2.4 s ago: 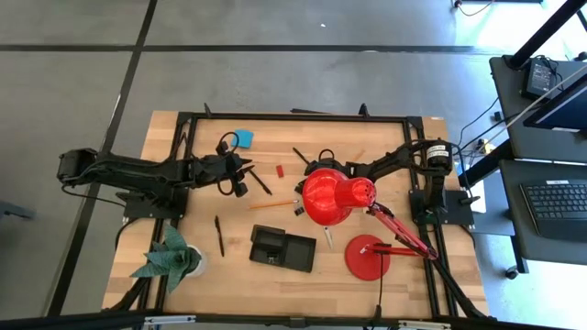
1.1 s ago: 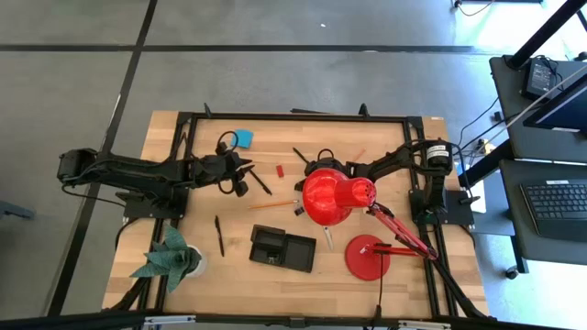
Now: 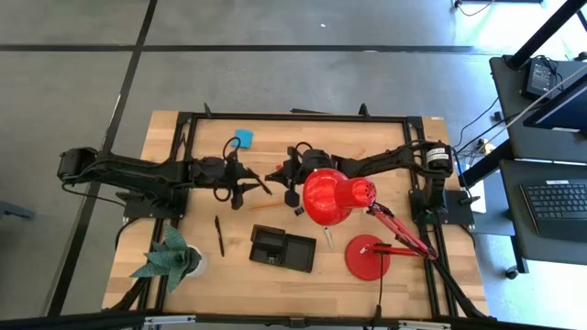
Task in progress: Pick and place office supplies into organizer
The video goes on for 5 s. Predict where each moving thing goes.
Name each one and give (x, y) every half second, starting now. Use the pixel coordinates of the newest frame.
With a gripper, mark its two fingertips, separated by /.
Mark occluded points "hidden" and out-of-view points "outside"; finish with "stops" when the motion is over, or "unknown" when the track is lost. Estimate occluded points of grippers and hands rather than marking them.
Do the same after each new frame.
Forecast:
small binder clip: (264, 178) (260, 176) (260, 176) (260, 176) (262, 177) (263, 177) (268, 177) (269, 188) (270, 198) hidden hidden
robot's left gripper: (259, 177)/(260, 185) (263, 173)/(264, 182) (264, 173)/(265, 181) (266, 179)/(266, 182) (267, 180)/(267, 181) (267, 179)/(267, 180) (267, 179)/(267, 180) (266, 184)/(266, 185) (267, 198)/(267, 198) (261, 227)/(260, 228) (260, 240)/(260, 241)
robot's right gripper: (267, 178)/(267, 178) (262, 179)/(262, 179) (262, 179)/(262, 179) (262, 179)/(262, 179) (262, 179)/(262, 179) (262, 184)/(262, 175) (264, 175)/(265, 162) (280, 175)/(282, 162) (293, 172)/(296, 161) stops

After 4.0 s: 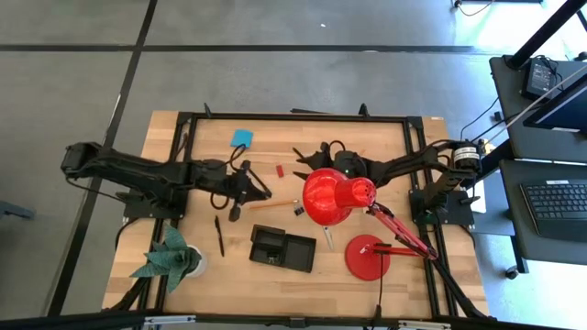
robot's left gripper: (267, 198)/(267, 198) (261, 227)/(260, 228) (260, 240)/(260, 241) (260, 245)/(260, 245) (258, 254)/(257, 255) (260, 258)/(259, 258) (262, 251)/(261, 251) (261, 250)/(260, 250) (260, 247)/(259, 247) (258, 243)/(256, 243) (259, 242)/(255, 243)
robot's right gripper: (293, 172)/(296, 161) (293, 172)/(296, 160) (293, 169)/(297, 158) (294, 171)/(298, 160) (295, 171)/(299, 161) (296, 173)/(300, 162) (299, 176)/(303, 166) (299, 180)/(302, 170) stops

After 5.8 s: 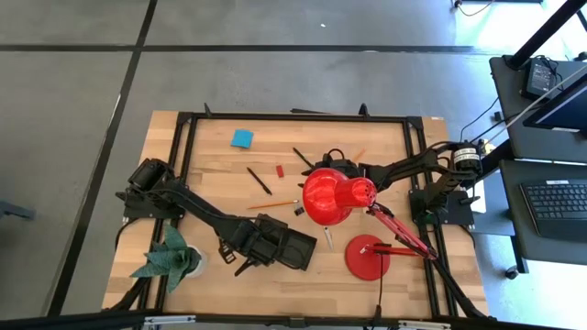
robot's left gripper: (254, 237)/(251, 239) (252, 231)/(249, 234) (242, 202)/(242, 207) (230, 195)/(234, 201) (224, 203)/(232, 206) (208, 203)/(215, 207) (210, 206)/(216, 208) (214, 214)/(222, 216) (213, 222)/(220, 223) stops

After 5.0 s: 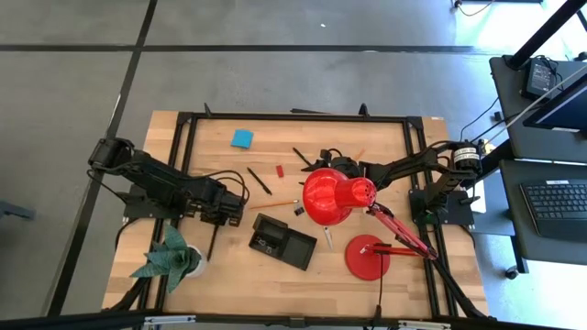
black pen: (213, 240) (216, 237) hidden hidden (270, 206) hidden hidden hidden hidden hidden hidden
robot's left gripper: (216, 224)/(219, 225) (226, 220)/(228, 221) (238, 206)/(241, 207) (260, 180)/(262, 182) (280, 185)/(281, 187) (288, 215)/(288, 218) (291, 222)/(290, 225) (287, 224)/(287, 227) (285, 225)/(285, 229) (285, 220)/(284, 227) (288, 201)/(290, 207)

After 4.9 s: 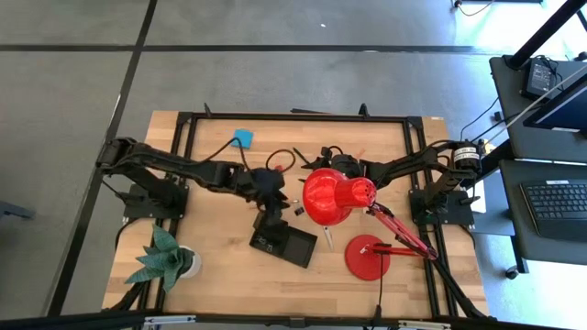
black binder clip: (299, 210) (299, 210) (299, 210) (299, 210) (299, 210) (299, 211) (298, 212) (297, 210) (295, 204) (290, 206) (282, 221)
robot's left gripper: (287, 200)/(289, 206) (293, 196)/(295, 201) (299, 201)/(300, 206) (298, 204)/(299, 209) (298, 204)/(299, 210) (298, 208)/(299, 211) (298, 208)/(298, 210) (299, 209)/(299, 210) (298, 202)/(298, 202) (289, 200)/(288, 200) (279, 225)/(279, 225)

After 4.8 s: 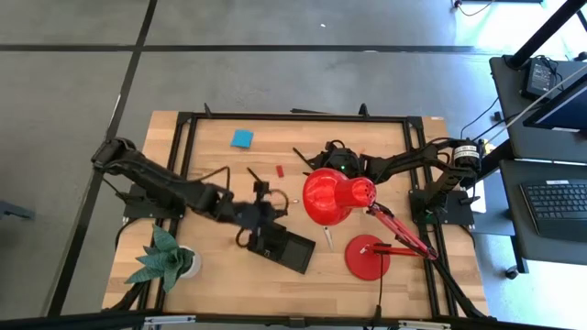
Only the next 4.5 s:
black binder clip: (285, 213) (278, 233) (271, 244) hidden hidden hidden hidden (265, 244) stops
robot's left gripper: (283, 215)/(283, 215) (273, 241)/(273, 242) (268, 247)/(268, 247) (269, 243)/(269, 244) (268, 247)/(268, 247) (269, 245)/(269, 249) (269, 245)/(267, 252) (272, 213)/(273, 221) (271, 181)/(271, 188) (274, 166)/(274, 173)

